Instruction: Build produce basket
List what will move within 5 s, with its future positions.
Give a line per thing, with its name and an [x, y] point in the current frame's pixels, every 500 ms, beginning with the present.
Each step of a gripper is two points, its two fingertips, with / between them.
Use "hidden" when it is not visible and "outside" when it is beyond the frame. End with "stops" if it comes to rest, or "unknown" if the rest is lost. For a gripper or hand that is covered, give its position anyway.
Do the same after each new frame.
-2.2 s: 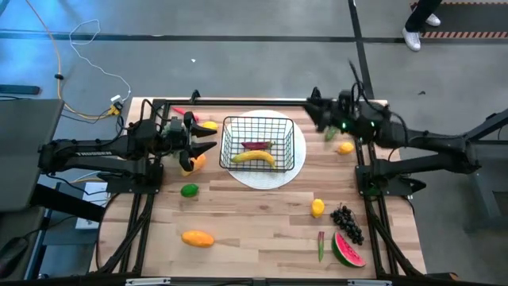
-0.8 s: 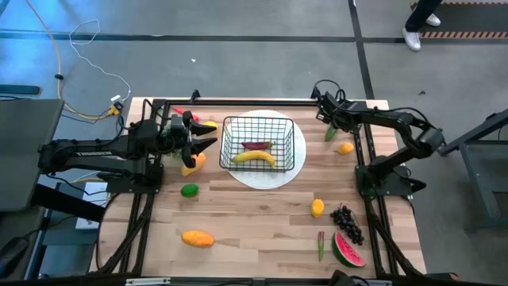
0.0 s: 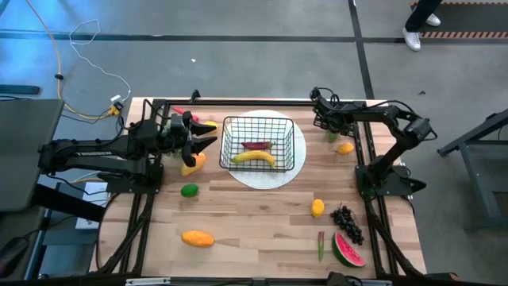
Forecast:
green cucumber: [334, 129] [332, 126] [328, 92] [304, 120] [284, 142] [282, 145] [271, 135] [266, 139] [261, 143] [260, 137] [260, 136]
robot's right gripper: [329, 128]/[339, 131] [331, 129]/[336, 130] [323, 93]/[328, 93] [300, 120]/[303, 116] [276, 148]/[277, 142] [275, 148]/[276, 142] [266, 137]/[269, 131] [259, 146]/[261, 140] [260, 148]/[261, 142] [261, 141]/[262, 135] [260, 141]/[261, 134]

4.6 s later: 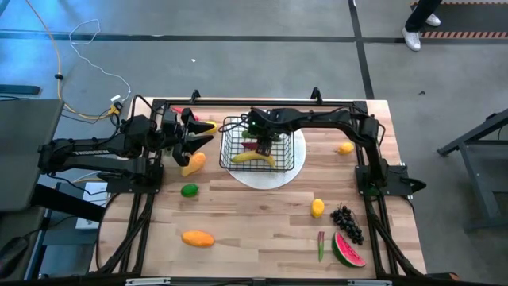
robot's right gripper: [261, 140]/[262, 135] [259, 141]/[261, 133] [261, 140]/[263, 129] [281, 151]/[284, 139] [285, 144]/[288, 132] [284, 145]/[288, 132] [288, 145]/[293, 134] [337, 144]/[351, 144] [345, 133]/[357, 138] [342, 137]/[352, 144] [341, 141]/[350, 149]

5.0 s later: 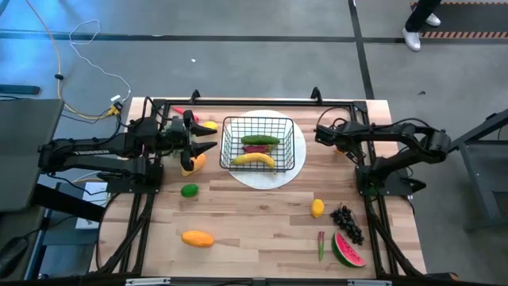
orange-yellow lemon: [344, 148] hidden hidden hidden hidden [283, 134] [279, 132] hidden hidden [279, 149] [279, 150]
robot's right gripper: [341, 141]/[350, 149] [337, 144]/[346, 153] [338, 145]/[346, 151] [334, 136]/[342, 139] [292, 138]/[296, 133] [279, 141]/[281, 132] [278, 139]/[280, 131] [275, 147]/[276, 138] [278, 152]/[280, 145] stops

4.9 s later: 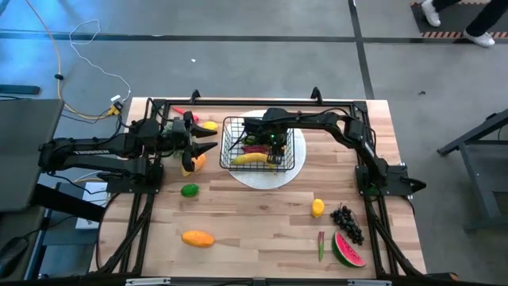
robot's left gripper: [217, 133]/[218, 143] [217, 133]/[218, 143] [217, 133]/[218, 143] [217, 134]/[218, 144] [217, 135]/[218, 144] [217, 135]/[218, 144] [217, 135]/[218, 144] [215, 144]/[214, 153] [190, 170]/[191, 180] [185, 171]/[187, 185] [187, 172]/[188, 187]
robot's right gripper: [280, 154]/[281, 147] [280, 157]/[282, 146] [278, 150]/[280, 137] [275, 147]/[279, 134] [284, 134]/[288, 120] [283, 136]/[286, 123] [279, 145]/[280, 131] stops

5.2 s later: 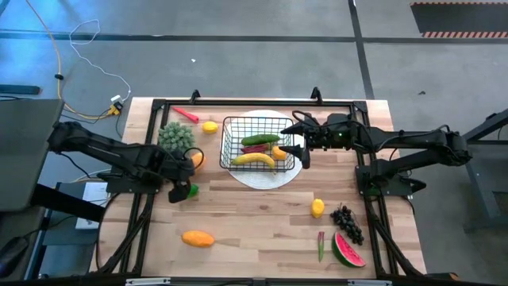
green lime: [190, 191] [190, 191] hidden hidden hidden hidden hidden hidden hidden [203, 167] [213, 155]
robot's left gripper: [188, 175]/[189, 189] [189, 178]/[191, 192] [189, 179]/[191, 194] [188, 181]/[190, 195] [190, 182]/[192, 196] [188, 182]/[190, 196] [190, 183]/[192, 197] [190, 185]/[192, 195] [193, 186]/[194, 195] [207, 171]/[207, 181] [219, 137]/[219, 149]

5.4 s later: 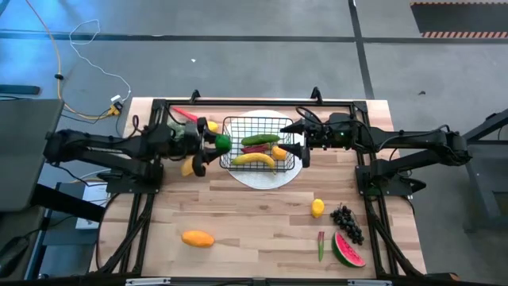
robot's left gripper: [230, 139]/[230, 149] [229, 138]/[229, 147] [230, 138]/[229, 147] [249, 137]/[251, 148] [247, 135]/[249, 144] [242, 139]/[241, 148] [244, 141]/[243, 150] [242, 136]/[241, 146] stops

